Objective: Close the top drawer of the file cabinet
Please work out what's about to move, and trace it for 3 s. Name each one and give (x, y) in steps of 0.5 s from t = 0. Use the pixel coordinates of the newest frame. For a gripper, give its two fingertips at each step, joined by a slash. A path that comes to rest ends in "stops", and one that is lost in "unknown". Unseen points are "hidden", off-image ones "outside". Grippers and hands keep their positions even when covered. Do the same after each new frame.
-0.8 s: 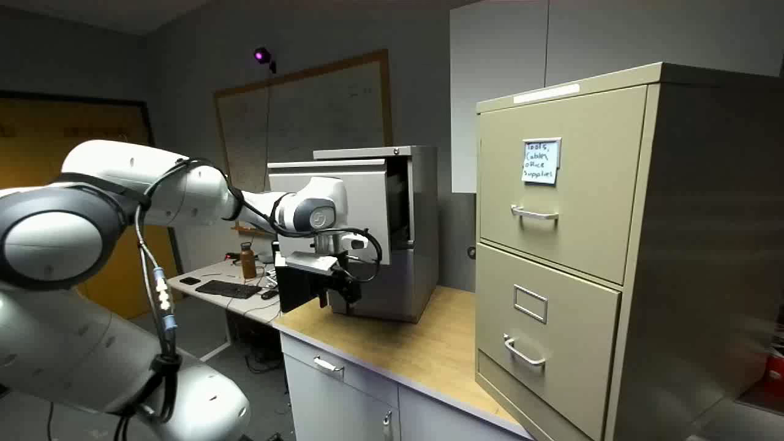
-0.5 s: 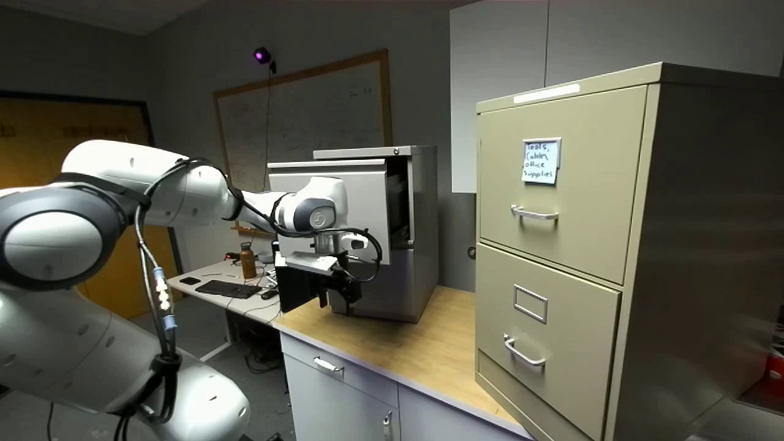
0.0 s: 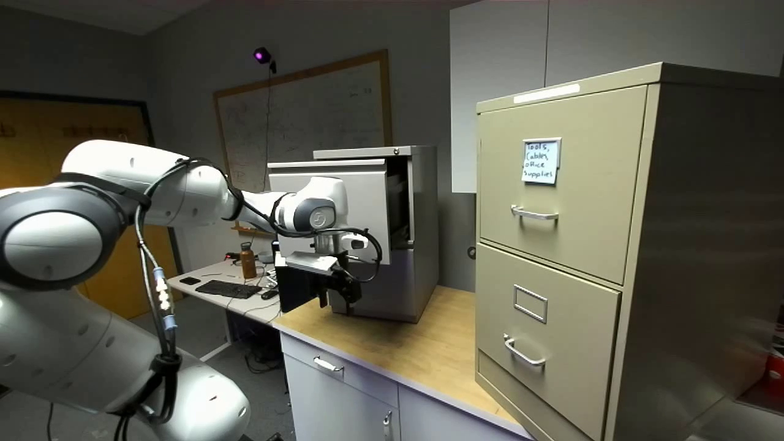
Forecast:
grey file cabinet top drawer: (336, 212) (336, 212) (336, 212) (336, 212) (336, 212) (343, 210) (355, 204)
gripper: (350, 313)/(325, 306) (350, 313)/(325, 306) (353, 299)/(328, 292) (342, 249)/(325, 247) (325, 213)/(322, 213) (319, 202)/(318, 202) (326, 197)/(324, 197)

